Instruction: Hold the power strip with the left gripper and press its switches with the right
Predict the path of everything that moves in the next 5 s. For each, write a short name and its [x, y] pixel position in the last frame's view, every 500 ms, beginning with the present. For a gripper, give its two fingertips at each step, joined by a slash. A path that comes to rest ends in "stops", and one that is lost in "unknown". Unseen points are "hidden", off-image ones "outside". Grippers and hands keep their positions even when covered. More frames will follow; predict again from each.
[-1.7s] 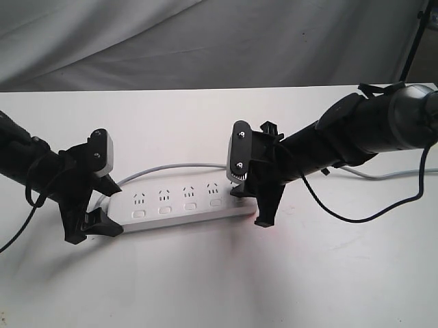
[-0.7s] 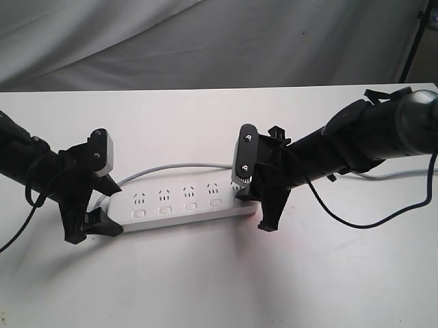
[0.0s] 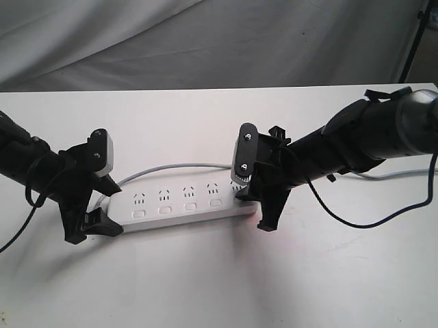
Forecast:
right gripper: [235, 197]/[236, 194] [235, 184]/[235, 181] [234, 172]/[235, 169] [250, 176]/[252, 171] [267, 179]/[269, 173] outside outside outside outside outside outside

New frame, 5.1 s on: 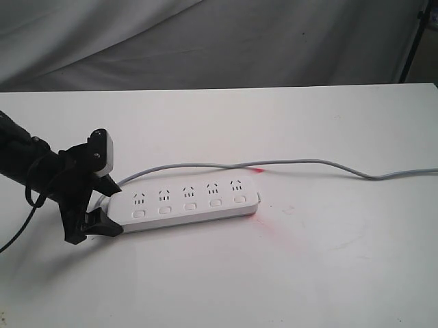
left gripper: [122, 230]/[120, 190] [121, 230]/[116, 182] [102, 162]/[77, 107] outside outside outside outside outside outside outside outside

